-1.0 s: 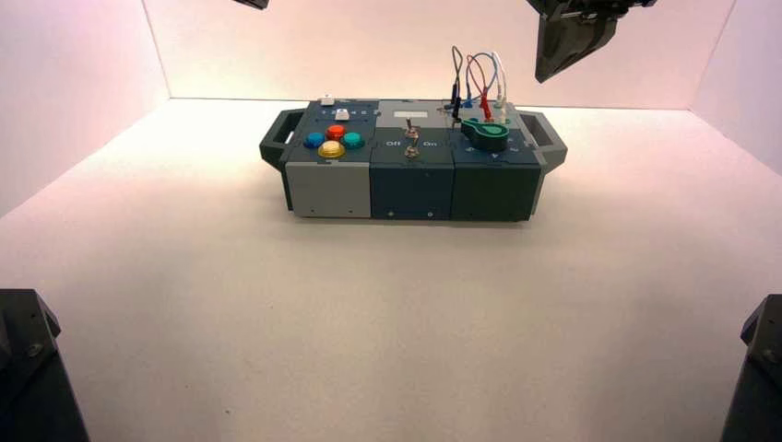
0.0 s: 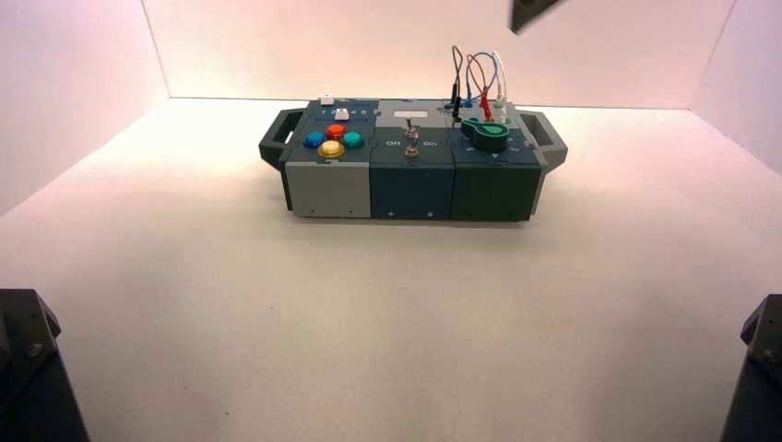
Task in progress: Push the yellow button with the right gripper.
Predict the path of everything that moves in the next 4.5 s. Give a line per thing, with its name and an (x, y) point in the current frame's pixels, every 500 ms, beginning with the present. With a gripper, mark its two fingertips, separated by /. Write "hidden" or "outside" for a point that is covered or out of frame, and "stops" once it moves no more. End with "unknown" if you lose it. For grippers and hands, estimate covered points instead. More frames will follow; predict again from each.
robot's right gripper: (520, 19)/(521, 19) (432, 18)/(432, 18) (366, 86)/(367, 86) (337, 118)/(337, 118) (329, 132)/(329, 132) (329, 138)/(329, 138) (331, 131)/(331, 131) (337, 119)/(337, 119) (371, 97)/(372, 97) (394, 84)/(395, 83)

